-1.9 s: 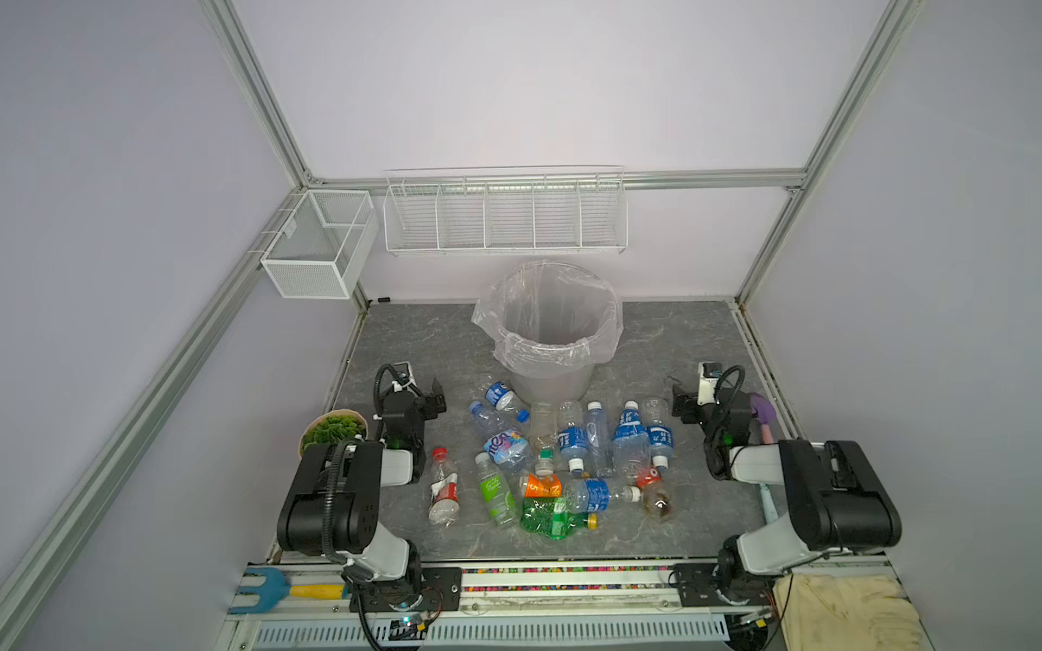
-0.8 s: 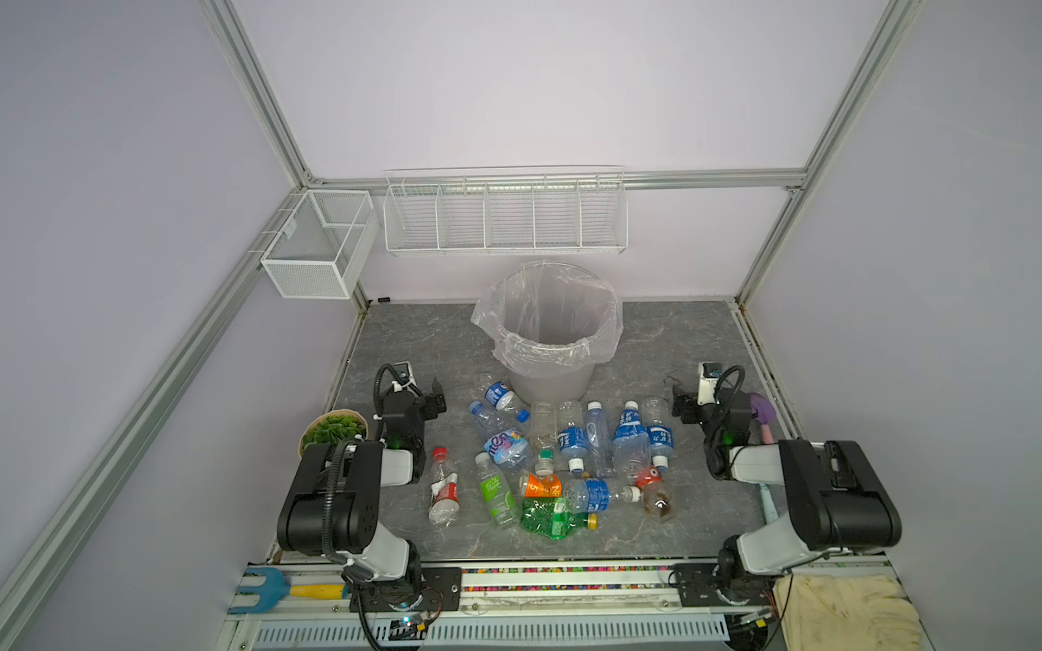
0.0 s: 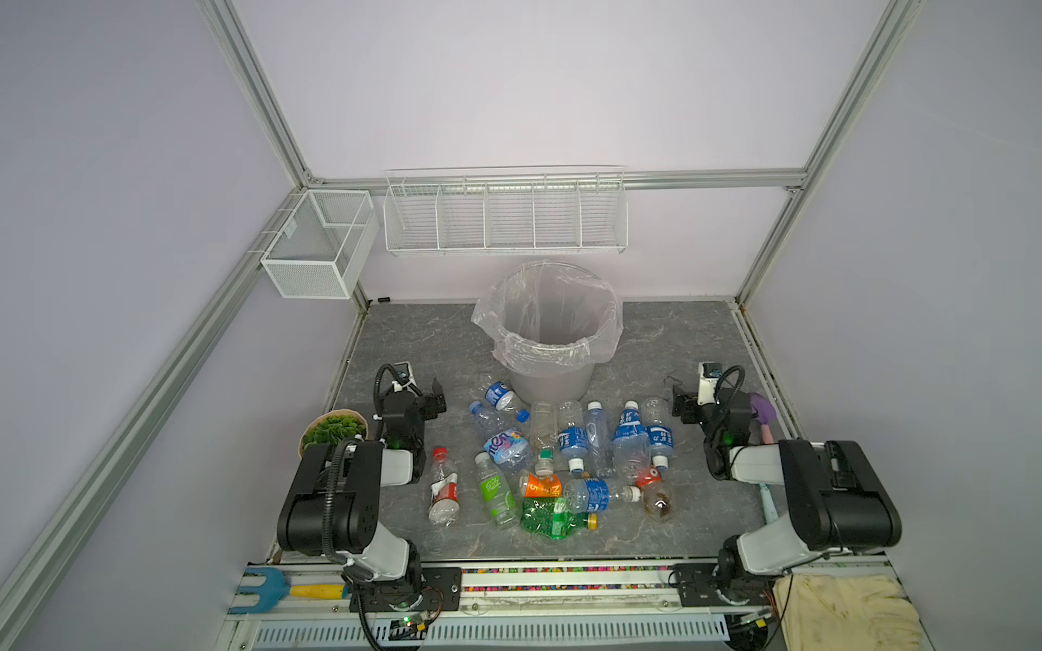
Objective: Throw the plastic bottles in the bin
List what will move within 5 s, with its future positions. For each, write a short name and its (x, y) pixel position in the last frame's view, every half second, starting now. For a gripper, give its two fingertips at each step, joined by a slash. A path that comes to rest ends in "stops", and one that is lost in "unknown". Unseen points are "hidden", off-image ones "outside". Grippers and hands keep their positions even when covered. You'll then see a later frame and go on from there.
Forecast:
robot's left gripper: (395, 388)/(436, 381) (395, 388)/(436, 381) (395, 388)/(436, 381) (395, 388)/(436, 381) (395, 388)/(436, 381) (387, 376)/(429, 368) (398, 364)/(441, 349) (412, 405)/(457, 397) (407, 418)/(453, 413) stops
robot's right gripper: (673, 387)/(707, 386) (673, 387)/(707, 386) (673, 387)/(708, 386) (673, 387)/(708, 386) (673, 387)/(707, 386) (685, 372)/(723, 373) (689, 377)/(725, 394) (652, 423)/(689, 433) (629, 438)/(668, 446) (624, 445)/(659, 454) (619, 444)/(650, 453)

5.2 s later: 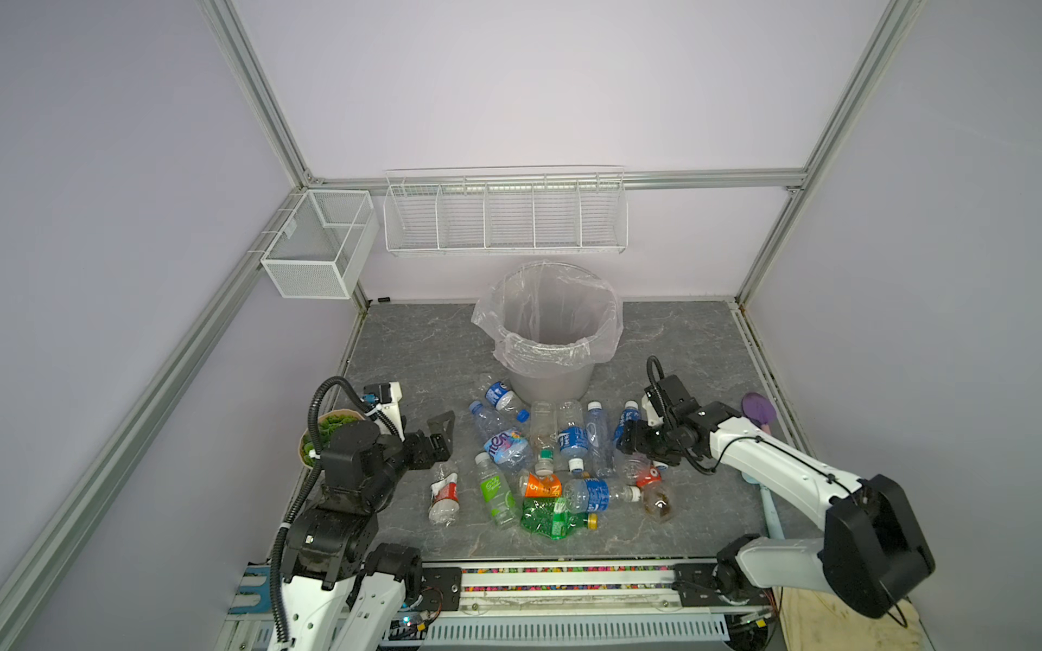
blue-label Pocari Sweat bottle: (627, 438) (626, 436) (623, 435) (622, 432) (630, 418) (637, 397) (638, 387) (641, 374) (646, 342) (651, 309) (643, 284)
robot's right gripper: (617, 446)/(647, 454) (614, 446)/(637, 452) (618, 445)/(632, 448) (624, 437)/(633, 439) (631, 424)/(640, 426) (639, 408)/(646, 409) (641, 398)/(648, 400) (646, 385)/(653, 386) (655, 357)/(662, 358) (655, 325)/(662, 325) (664, 291)/(671, 291)

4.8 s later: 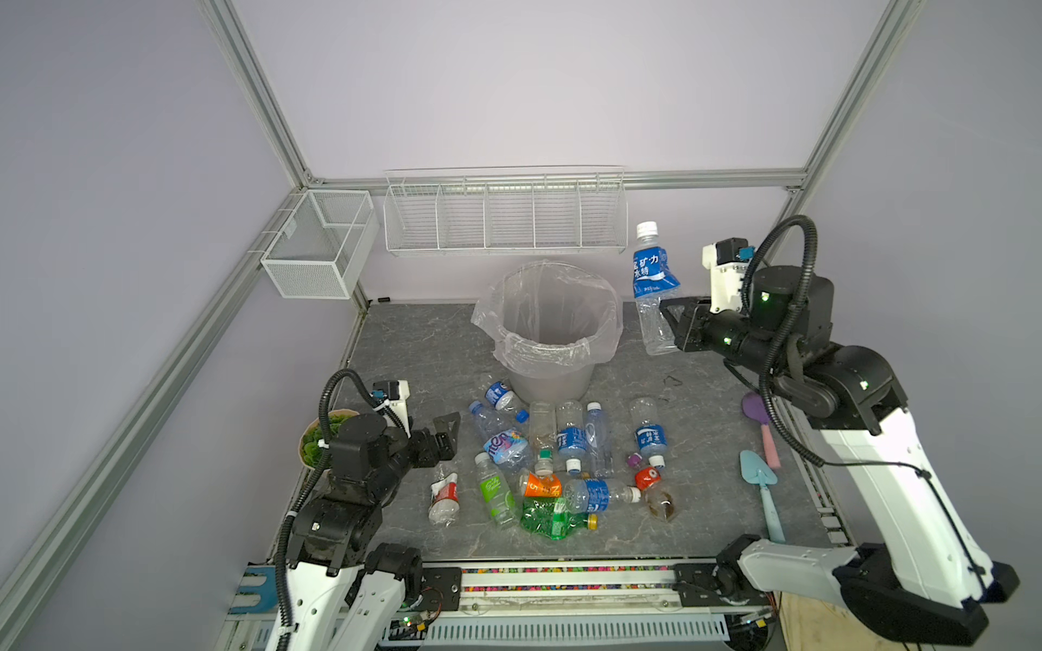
blue-label Pocari Sweat bottle: (654, 290) (625, 275) (595, 261) hidden hidden hidden hidden hidden hidden hidden hidden
clear bottle with red cap: (443, 487) (443, 487) (443, 487) (443, 487) (443, 487) (443, 487) (443, 487) (444, 486) (445, 486) (446, 485) (448, 452)
robot's left gripper: (413, 421)/(458, 416) (414, 421)/(459, 416) (416, 421)/(460, 417) (417, 421)/(461, 418) (418, 422)/(462, 419) (428, 427)/(468, 417) (422, 467)/(455, 443) (428, 497)/(458, 470) (439, 502)/(464, 480) (445, 493)/(460, 480) (449, 459)/(464, 448)
robot's right gripper: (661, 304)/(668, 304) (661, 275)/(668, 275) (633, 258)/(642, 258) (561, 315)/(598, 306) (594, 297)/(636, 286) (619, 322)/(661, 309) (616, 350)/(658, 338) (625, 358)/(668, 348) (628, 357)/(671, 349) (635, 355)/(677, 348) (634, 365)/(676, 359)

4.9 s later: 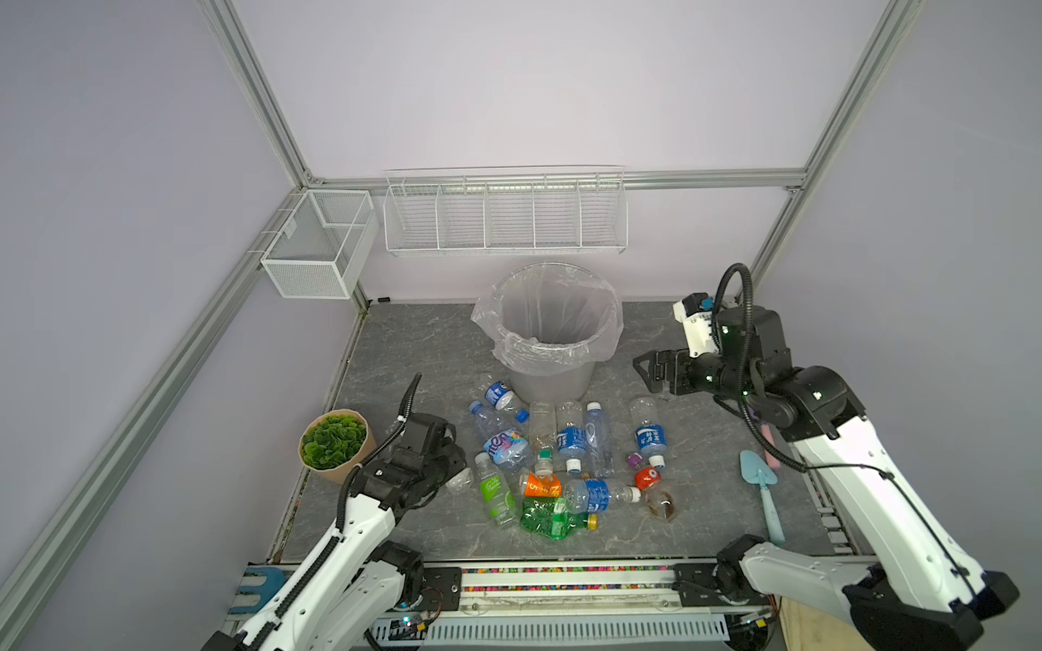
clear bottle with red cap: (446, 461) (454, 420) (461, 374) (467, 316) (472, 247) (503, 216) (514, 211) (531, 207) (550, 319) (558, 331) (555, 342)
robot's left gripper: (447, 465)/(462, 453) (457, 429)/(472, 420) (464, 382)/(480, 376) (470, 324)/(488, 320) (476, 259)/(497, 258) (500, 230)/(522, 232) (515, 226)/(537, 229) (527, 220)/(549, 223) (542, 269)/(589, 275) (507, 237)/(564, 242) (482, 283)/(536, 287)
robot's right gripper: (634, 362)/(677, 357) (635, 370)/(676, 364) (635, 382)/(676, 377) (635, 384)/(675, 379) (638, 388)/(678, 383) (640, 390)/(680, 386) (640, 393)/(681, 388) (640, 394)/(681, 389) (644, 397)/(685, 392) (647, 398)/(687, 393) (641, 405)/(679, 399)

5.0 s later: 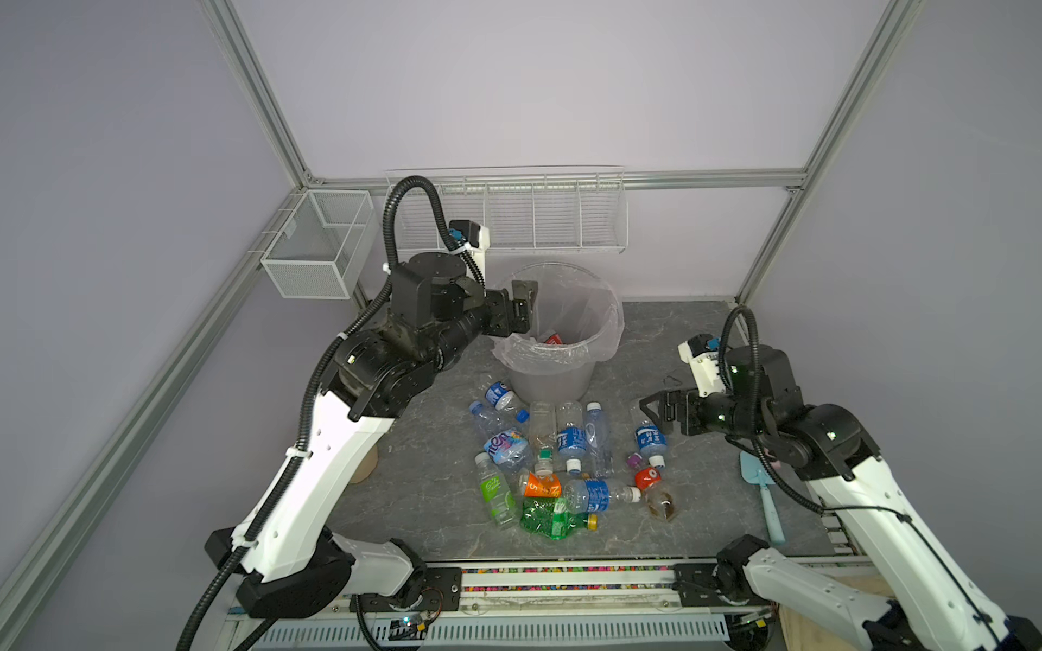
robot's left gripper: (482, 283)/(536, 287) (457, 340)/(504, 341) (429, 381)/(473, 378) (420, 405)/(460, 397) (410, 420)/(451, 414) (400, 430)/(441, 424) stops
robot's right gripper: (641, 405)/(679, 399) (622, 421)/(659, 409) (609, 426)/(647, 409) (586, 437)/(624, 413) (552, 451)/(588, 422) (514, 471)/(547, 439) (496, 488)/(528, 457) (481, 501)/(511, 473) (479, 502)/(507, 479) (485, 505)/(508, 486) (488, 502)/(505, 489)

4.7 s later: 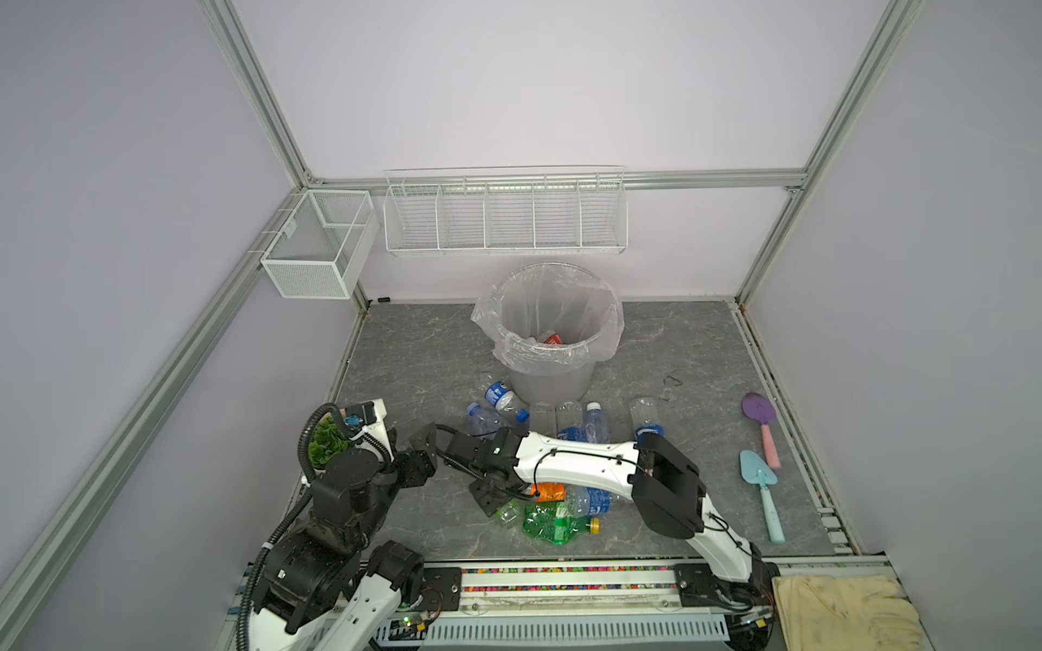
lime-label bottle with white cap: (495, 493) (500, 473) (505, 452) (515, 426) (539, 374) (582, 337) (604, 297) (573, 285) (531, 322) hidden hidden
robot's left gripper: (397, 431)/(434, 426) (397, 431)/(434, 425) (397, 429)/(433, 423) (397, 429)/(434, 423) (399, 429)/(435, 423) (401, 429)/(437, 423) (402, 429)/(438, 423) (402, 429)/(438, 423) (403, 429)/(438, 423) (428, 438)/(463, 430) (497, 463)/(533, 470)
robot's right gripper: (487, 504)/(506, 489) (487, 498)/(503, 485) (487, 462)/(504, 451) (500, 435)/(517, 423) (528, 383)/(546, 367) (578, 352)/(598, 335) (610, 311)/(632, 298) (558, 285)/(595, 274) (596, 286)/(636, 273) (604, 330)/(642, 317) (608, 343)/(646, 331)

